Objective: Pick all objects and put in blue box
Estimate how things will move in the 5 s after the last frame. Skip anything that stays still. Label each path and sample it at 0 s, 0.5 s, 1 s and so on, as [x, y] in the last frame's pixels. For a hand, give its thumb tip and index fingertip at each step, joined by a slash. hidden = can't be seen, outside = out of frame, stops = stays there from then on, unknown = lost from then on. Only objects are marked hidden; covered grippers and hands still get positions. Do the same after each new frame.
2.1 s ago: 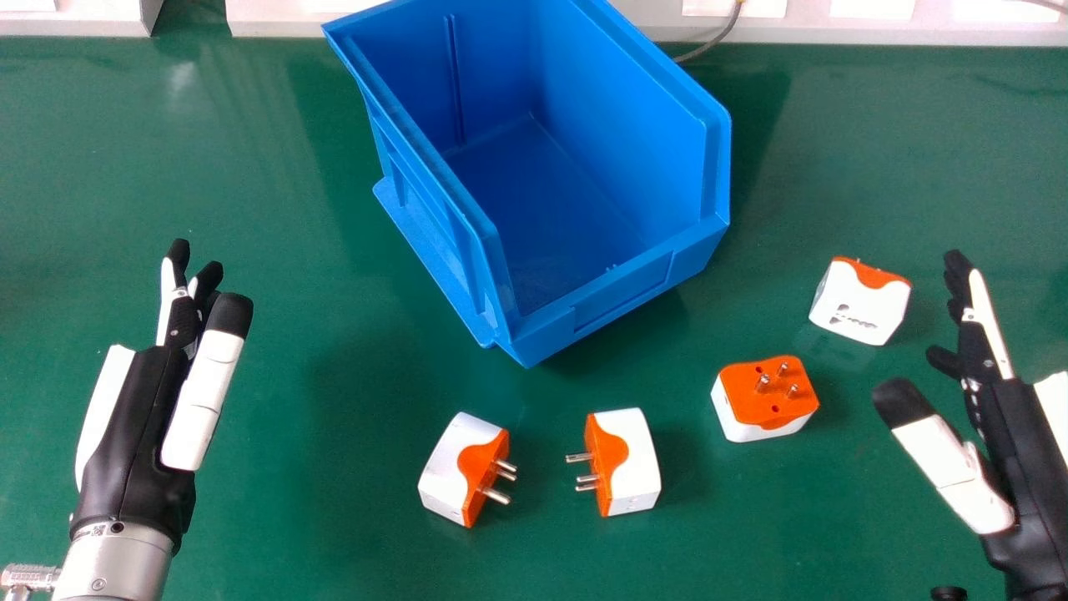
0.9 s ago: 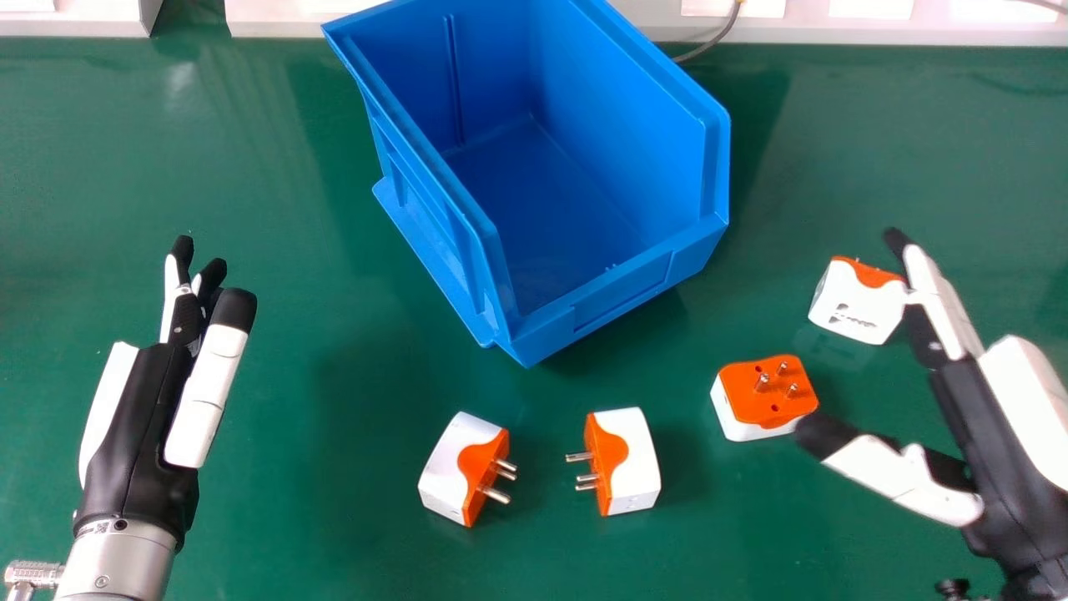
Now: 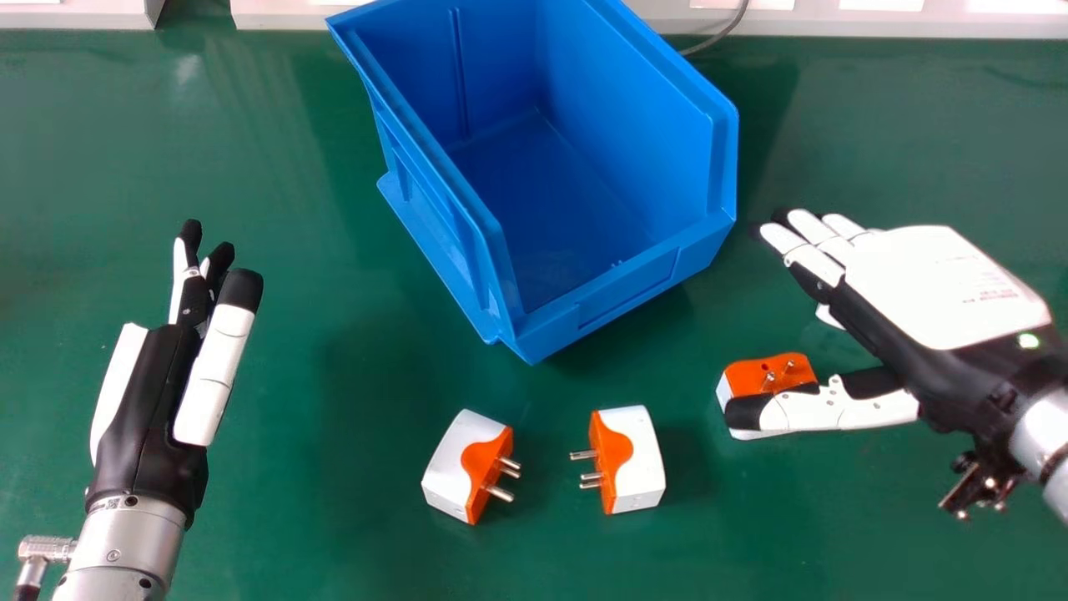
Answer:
white and orange plug adapter: [768, 396] [768, 396] [768, 396] [768, 396] [768, 396] [768, 396] [769, 392] [777, 384] [786, 373] [771, 350] [743, 287]
white and orange plug adapter: [859, 300] [859, 300] [859, 300] [871, 292] [869, 289] [869, 289] [876, 289] [879, 290] [882, 292] [879, 292] hidden
right robot hand: [731, 412]/[754, 229] [761, 482]/[731, 305] [774, 506]/[729, 336] [772, 488]/[739, 336] [768, 477]/[738, 332] [754, 461]/[734, 326] [741, 451]/[704, 297] [760, 441]/[725, 317] [784, 427]/[746, 339] [769, 403]/[733, 313] [728, 349]/[699, 247]

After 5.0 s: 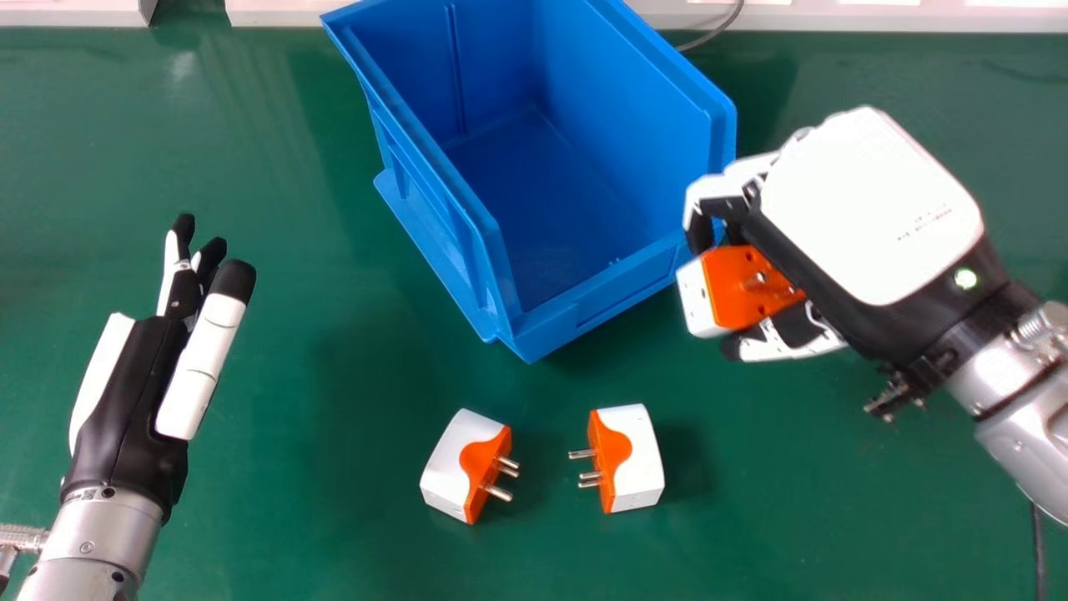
white and orange plug adapter: [743, 287] [661, 147] [607, 116] [577, 113] [555, 168] [514, 219] [507, 232] stops
left robot hand: [239, 265]/[185, 219] [247, 259]/[190, 210] [248, 254]/[192, 212] [250, 248]/[194, 212] [253, 244]/[196, 209] [257, 244]/[199, 208] [264, 244]/[205, 205] [270, 241]/[210, 203] [271, 238]/[211, 199] stops
right robot hand: [728, 349]/[699, 247] [649, 207]/[624, 102] [597, 173]/[570, 71] [569, 167]/[540, 70] [543, 195]/[524, 60] [497, 222]/[515, 11] [501, 270]/[567, 30] [579, 354]/[666, 140] [610, 479]/[664, 268] [611, 534]/[627, 338] [622, 541]/[617, 372]

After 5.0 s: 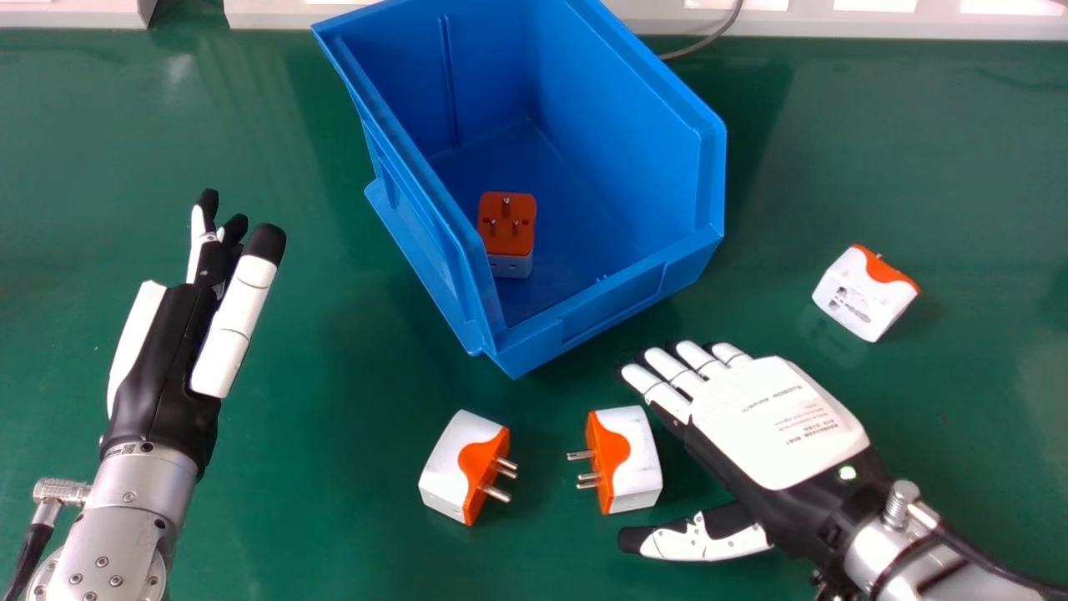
white and orange plug adapter: [622, 459] [622, 458] [613, 449] [612, 452] [617, 459] [640, 469] [665, 428] [654, 269] [601, 151] [546, 101] [528, 125]
right robot hand: [622, 541]/[617, 372] [624, 537]/[605, 378] [612, 517]/[589, 372] [627, 513]/[592, 386] [649, 518]/[604, 404] [671, 532]/[631, 410] [688, 502]/[656, 361] [668, 346]/[649, 195] [619, 225]/[600, 80] [571, 169]/[547, 36] [555, 186]/[531, 58]

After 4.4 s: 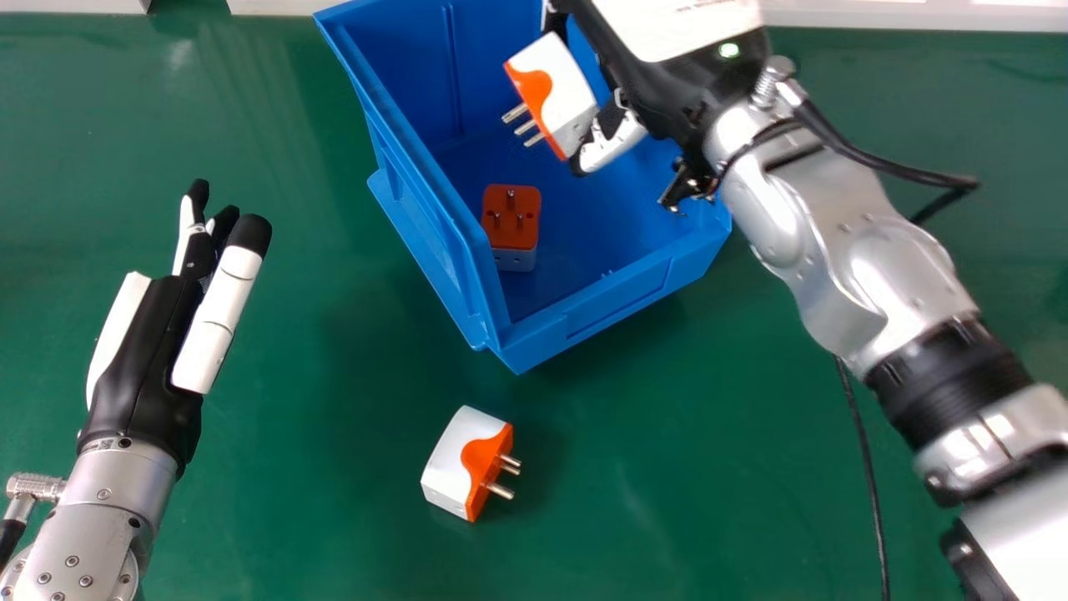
white and orange plug adapter: [549, 97] [532, 120] [514, 143] [498, 162] [483, 161] [468, 161] [459, 160] stops
right robot hand: [574, 165]/[551, 32] [558, 183]/[535, 54] [542, 200]/[518, 76] [533, 218]/[508, 92] [550, 237]/[520, 86] [568, 256]/[532, 80] [615, 277]/[602, 94] [707, 300]/[759, 136] [786, 318]/[888, 172] [818, 314]/[908, 182] [839, 326]/[919, 204]

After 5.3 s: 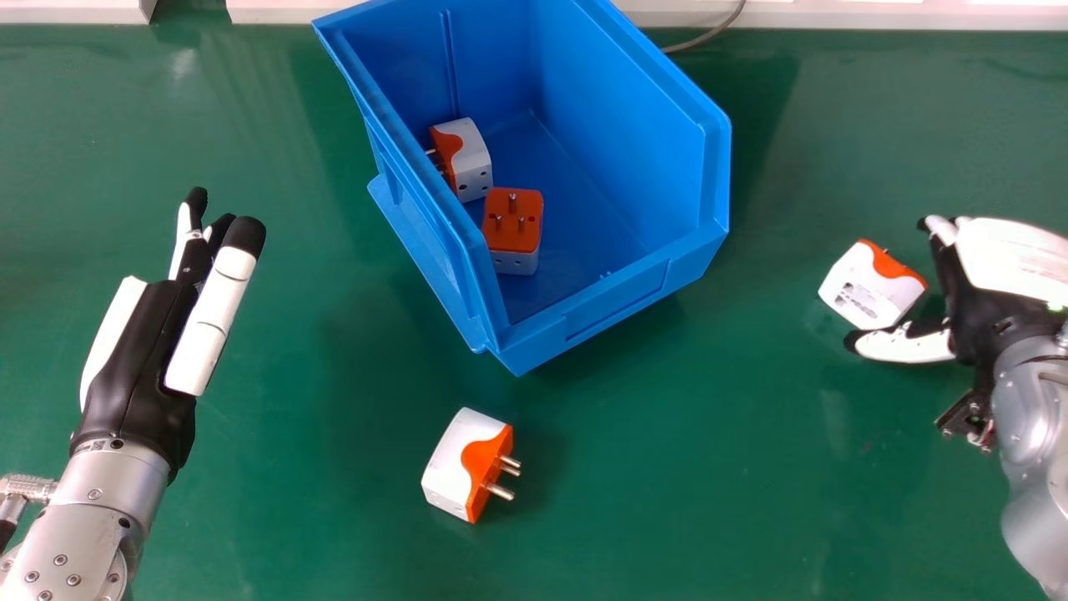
white and orange plug adapter: [873, 289] [873, 289] [873, 289] [873, 289] [875, 294] [872, 299] [838, 279] [791, 267] [661, 205] [534, 130] [534, 165]
right robot hand: [848, 341]/[923, 224] [816, 331]/[881, 221] [807, 326]/[870, 229] [816, 312]/[882, 228] [838, 314]/[886, 237] [856, 330]/[878, 254] [826, 317]/[848, 234] [778, 322]/[798, 214] [652, 269]/[664, 135] [536, 182]/[529, 72] [536, 205]/[527, 117]

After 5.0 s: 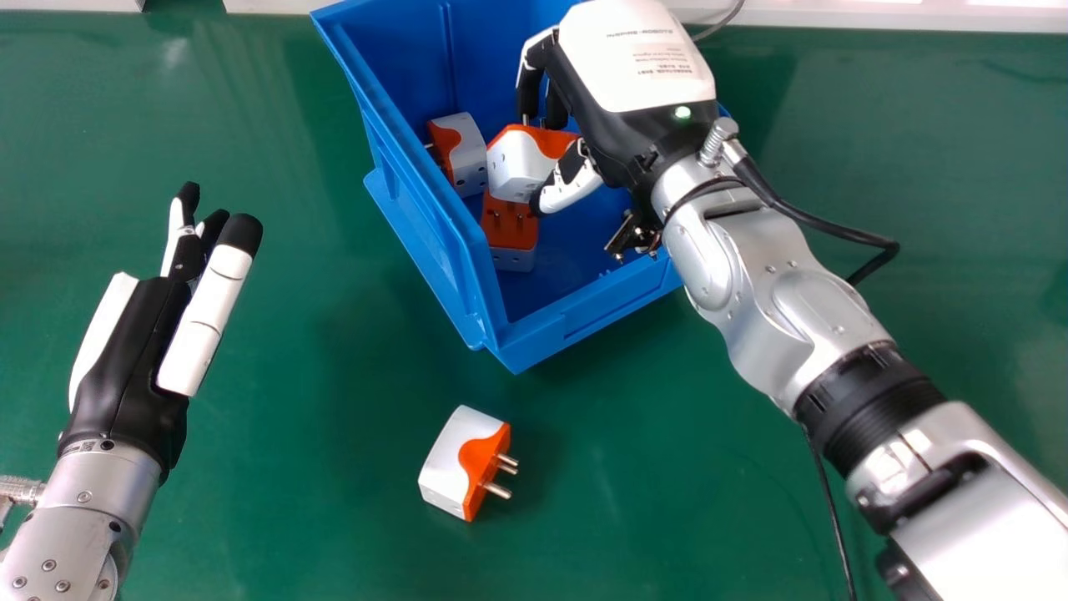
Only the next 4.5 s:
white and orange plug adapter: [534, 165] [528, 172] [546, 189] [577, 210] stops
left robot hand: [244, 220]/[190, 187] [247, 221]/[193, 188] [248, 220]/[195, 187] [252, 217]/[198, 186] [259, 217]/[204, 186] [261, 221]/[205, 191] [263, 228]/[204, 199] stops
right robot hand: [536, 205]/[527, 117] [531, 211]/[518, 122] [507, 203]/[512, 75] [490, 220]/[534, 29] [529, 304]/[601, 110] [540, 442]/[611, 249] [487, 558]/[536, 366] [435, 576]/[470, 396] [428, 555]/[461, 391] [430, 540]/[465, 387]

